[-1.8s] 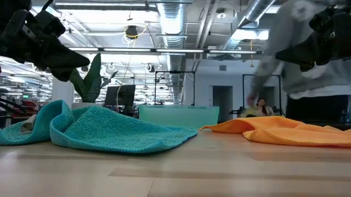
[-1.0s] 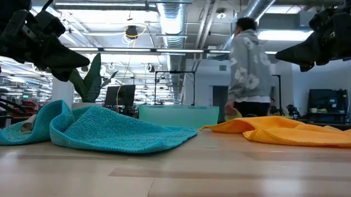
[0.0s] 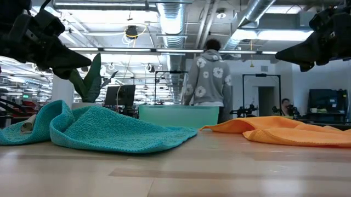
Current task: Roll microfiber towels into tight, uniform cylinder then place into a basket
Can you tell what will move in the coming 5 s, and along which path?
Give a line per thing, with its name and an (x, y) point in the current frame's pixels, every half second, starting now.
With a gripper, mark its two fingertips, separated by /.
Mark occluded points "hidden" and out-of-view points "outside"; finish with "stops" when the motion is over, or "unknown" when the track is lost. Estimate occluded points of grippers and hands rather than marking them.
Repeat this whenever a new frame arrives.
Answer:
robot's left gripper: (91, 65)/(90, 64) (90, 65)/(88, 63) (92, 65)/(86, 59) (89, 26)/(77, 13) (97, 11)/outside (64, 56)/(35, 48) (23, 90)/outside (24, 100)/outside (27, 134)/outside (32, 139)/(5, 147) (22, 141)/(20, 142)

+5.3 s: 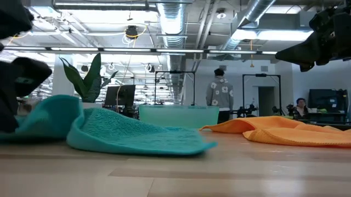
robot's left gripper: (17, 127)/(17, 127) (16, 97)/(15, 97) (25, 105)/(25, 105) (5, 118)/(4, 118) (16, 109)/(15, 109) stops
robot's right gripper: (276, 56)/(275, 57) (276, 56)/(275, 57) (276, 52)/(275, 55) (292, 7)/(288, 11) outside outside outside outside (225, 25)/(203, 34) (242, 94)/(212, 91) (258, 148)/(223, 133)

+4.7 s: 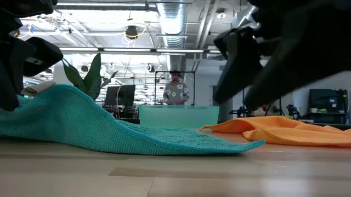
teal microfiber towel: (107, 126) (107, 126) (101, 126) (95, 127) (106, 102) (116, 79) (108, 99) (101, 120) (100, 126) (100, 132) (101, 135)
robot's left gripper: (17, 108)/(16, 108) (17, 108)/(17, 108) (10, 110)/(9, 110) outside outside outside outside outside (7, 105)/(6, 105) (11, 103)/(9, 103) (26, 98)/(11, 102)
robot's right gripper: (250, 105)/(217, 99) (257, 164)/(224, 145) (238, 157)/(230, 152) (237, 146)/(236, 145) (244, 76)/(243, 76) (238, 24)/(236, 24) (196, 88)/(196, 88) (189, 102)/(189, 102) (181, 107)/(181, 107) (181, 109)/(182, 108) (181, 111)/(185, 106)

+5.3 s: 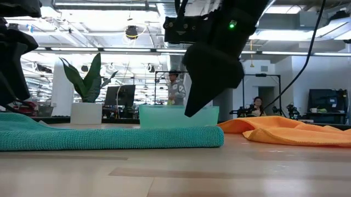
teal microfiber towel: (101, 137) (102, 137) (102, 138) (101, 138) (97, 138) (90, 138) (92, 137) (91, 137) stops
robot's left gripper: (27, 97)/(14, 101) (43, 114)/(29, 117) (42, 137)/(30, 141) (41, 138)/(28, 142) (33, 139)/(19, 142) (41, 120)/(25, 119) (48, 118)/(34, 117) (45, 125)/(32, 126) (45, 125)/(32, 127) (43, 127)/(30, 128) (42, 128)/(29, 130)
robot's right gripper: (189, 116)/(191, 110) (184, 115)/(187, 111) (186, 119)/(187, 117) (188, 134)/(188, 132) (184, 138)/(186, 133) (186, 135)/(187, 131) (181, 108)/(181, 104) (183, 120)/(183, 116) (190, 133)/(192, 128) (178, 123)/(181, 121) (137, 92)/(142, 94)

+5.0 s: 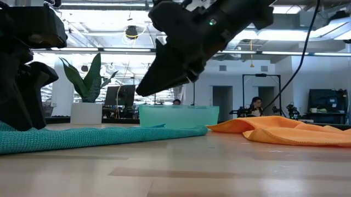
teal microfiber towel: (89, 137) (89, 137) (89, 137) (89, 137) (89, 137) (89, 140) (90, 144) (91, 145) (96, 145) (101, 144) (101, 144)
robot's left gripper: (42, 128)/(29, 130) (43, 127)/(30, 129) (44, 127)/(30, 129) (46, 122)/(31, 121) (60, 125)/(54, 124) (49, 158)/(40, 159) (65, 141)/(50, 136) (62, 132)/(44, 127) (53, 143)/(36, 142) (56, 141)/(39, 140) (57, 139)/(40, 138)
robot's right gripper: (137, 92)/(142, 94) (130, 85)/(135, 87) (117, 65)/(122, 70) (131, 87)/(136, 90) (145, 103)/(149, 104) (147, 104)/(151, 105) (167, 121)/(170, 120) (188, 133)/(190, 131) (181, 129)/(184, 127) (191, 115)/(194, 111) (202, 128)/(203, 126)

